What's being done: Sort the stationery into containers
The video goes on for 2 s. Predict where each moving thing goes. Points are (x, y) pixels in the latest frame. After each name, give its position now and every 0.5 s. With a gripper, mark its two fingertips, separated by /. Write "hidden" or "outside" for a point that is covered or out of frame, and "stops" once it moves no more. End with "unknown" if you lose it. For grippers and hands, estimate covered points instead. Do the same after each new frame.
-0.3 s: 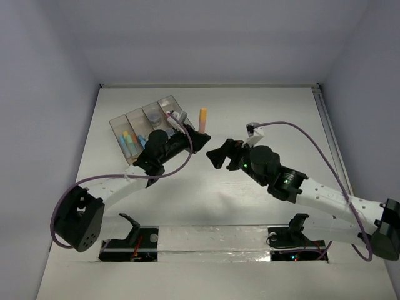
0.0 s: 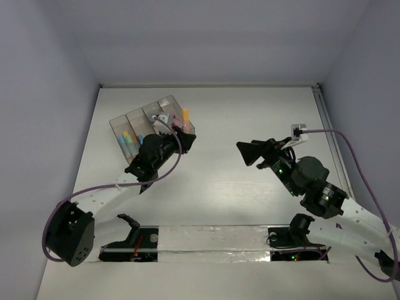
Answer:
orange highlighter: (186, 122) (156, 132) (132, 141) (132, 146) (132, 146)
left gripper: (194, 137)/(184, 133) (161, 141)/(153, 136) (137, 143)/(128, 136) (142, 139)/(128, 123) (138, 127)/(138, 106)
right gripper: (237, 144)/(248, 165) (232, 160)/(242, 178) (228, 173)/(237, 189) (231, 168)/(240, 185) (244, 151)/(251, 172)

